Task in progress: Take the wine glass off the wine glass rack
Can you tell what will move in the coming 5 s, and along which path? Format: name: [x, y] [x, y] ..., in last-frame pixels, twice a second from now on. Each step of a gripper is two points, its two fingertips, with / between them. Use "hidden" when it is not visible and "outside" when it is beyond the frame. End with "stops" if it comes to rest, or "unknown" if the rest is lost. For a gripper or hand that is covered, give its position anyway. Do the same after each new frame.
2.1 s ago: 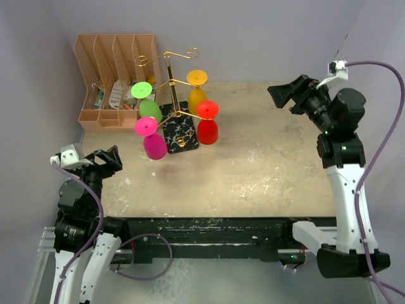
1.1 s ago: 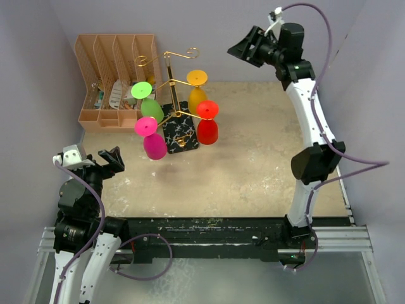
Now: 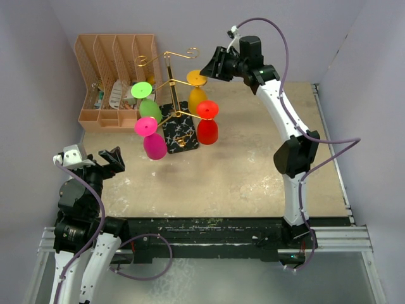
yellow wine glass: [197, 94] [197, 94] [198, 90] [200, 89] [206, 90] [204, 89] [194, 85] [194, 84] [217, 71] [263, 73] [267, 94]
robot's left gripper: [93, 153]/[117, 147] [93, 153]/[117, 147] [93, 153]/[117, 147] [94, 152]/[119, 147] [94, 152]/[119, 147] [94, 152]/[119, 147] [94, 152]/[119, 147] [94, 152]/[119, 147] [95, 152]/[120, 147] [127, 128]/[144, 127] [166, 120]/[169, 117]
robot's right gripper: [201, 73]/[208, 75] [200, 75]/[205, 76] [201, 74]/[201, 74] [202, 73]/[202, 73] [213, 75]/[213, 75] [209, 74]/[209, 74] [199, 70]/[199, 70] [198, 70]/[198, 70] [221, 61]/[221, 61] [256, 72]/[257, 72] [260, 110]/[260, 109]

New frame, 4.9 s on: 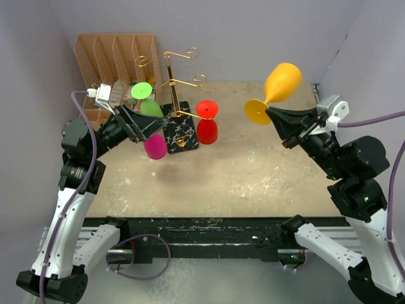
yellow wine glass: [277, 91] [230, 106] [222, 95] [207, 106] [211, 106] [207, 114] [206, 115] [201, 119] [197, 121] [193, 127] [192, 128]
robot's left gripper: [160, 119]/[167, 119] [168, 123]/[169, 115] [170, 127]/[170, 118] [170, 131]/[170, 120] [169, 134]/[169, 124] [170, 135]/[170, 125] [171, 136]/[172, 128] [172, 136]/[172, 132] [172, 137]/[172, 135] stops
robot's right gripper: [266, 106]/[266, 106] [220, 120]/[221, 120] [199, 124]/[199, 124] [182, 140]/[182, 139] [184, 141]/[184, 141] [180, 149]/[180, 149] [177, 151]/[177, 151] [175, 153]/[175, 153] [171, 153]/[171, 153] [171, 153]/[171, 153] [185, 161]/[190, 156]

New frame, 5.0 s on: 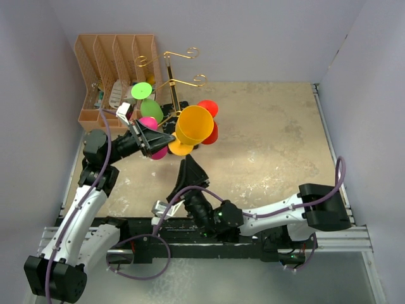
yellow wine glass: [192, 129] [190, 120] [191, 127] [193, 130] [193, 130] [194, 128] [196, 122] [204, 96] [264, 55] [257, 91] [259, 106]
robot's left gripper: [174, 137]/[174, 137] [173, 128]/[173, 128] [172, 133]/[172, 133] [169, 134]/[169, 134] [168, 133]/[168, 133] [168, 130]/[168, 130] [169, 125]/[169, 125] [160, 124]/[167, 120] [126, 130]/[140, 128] [119, 144]/[134, 141] [120, 153]/[135, 149]
robot's right gripper: [181, 160]/[185, 156] [227, 155]/[239, 149] [248, 93]/[263, 90] [220, 101]/[231, 95] [215, 114]/[223, 107] [214, 116]/[221, 109] [210, 114]/[213, 112] [225, 87]/[225, 87] [282, 49]/[282, 49] [271, 92]/[271, 92] [274, 104]/[274, 104]

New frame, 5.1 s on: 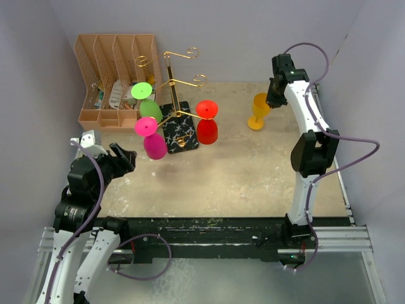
red wine glass: [208, 123] [208, 123] [208, 123] [208, 123] [208, 123] [208, 120] [212, 115] [216, 113] [214, 117] [212, 119] [208, 119]
robot's right gripper: [273, 107]/[273, 107] [268, 110]/[275, 111] [251, 82]/[262, 84] [216, 99]/[223, 100] [210, 104]/[216, 104] [212, 105]/[212, 105] [213, 102]/[213, 102] [216, 104]/[216, 104] [214, 105]/[214, 105] [212, 108]/[212, 108] [210, 104]/[210, 104]

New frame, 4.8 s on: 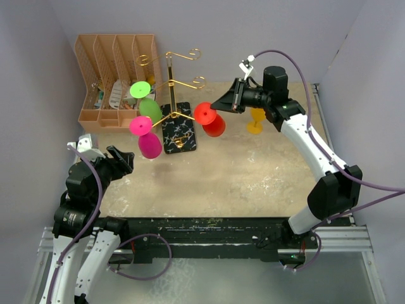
red wine glass: [210, 120] [205, 117] [208, 123] [208, 122] [207, 122] [205, 123] [199, 120] [199, 108] [234, 87] [235, 99] [228, 103]
robot's left gripper: [117, 157]/[132, 153] [117, 157]/[132, 153] [117, 157]/[132, 153] [117, 157]/[132, 153] [117, 157]/[132, 153] [117, 157]/[132, 153] [117, 157]/[132, 153] [117, 158]/[136, 153] [122, 155]/[141, 151] [147, 134]/[160, 128] [166, 127]/[168, 117]
robot's right gripper: [211, 106]/[211, 106] [208, 105]/[208, 105] [212, 108]/[213, 108] [213, 108]/[213, 108] [212, 108]/[212, 108] [209, 110]/[209, 110] [203, 104]/[203, 104] [204, 95]/[204, 95] [237, 74]/[237, 74] [224, 105]/[224, 105] [202, 130]/[202, 130]

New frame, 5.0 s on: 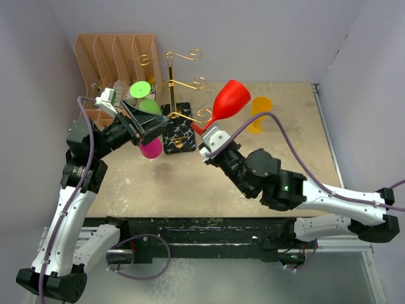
red wine glass: [227, 103] [214, 106] [210, 106] [203, 111] [191, 110] [192, 114] [192, 124] [193, 139] [191, 138] [190, 138] [190, 134]
robot's left gripper: [165, 127]/[168, 118] [172, 133]/[171, 121] [173, 136]/[171, 123] [173, 134]/[172, 126] [173, 132]/[173, 132] [172, 130]/[172, 130] [168, 135]/[168, 135] [163, 143]/[163, 143] [158, 145]/[158, 145] [160, 143]/[160, 143] [159, 140]/[159, 140]
robot's right gripper: [204, 129]/[204, 129] [187, 139]/[187, 138] [182, 139]/[182, 139] [175, 145]/[175, 145] [177, 146]/[178, 145] [207, 150]/[220, 139] [228, 136]/[249, 124] [226, 85]/[247, 75] [215, 111]/[226, 99] [209, 130]/[217, 119] [205, 125]/[206, 124]

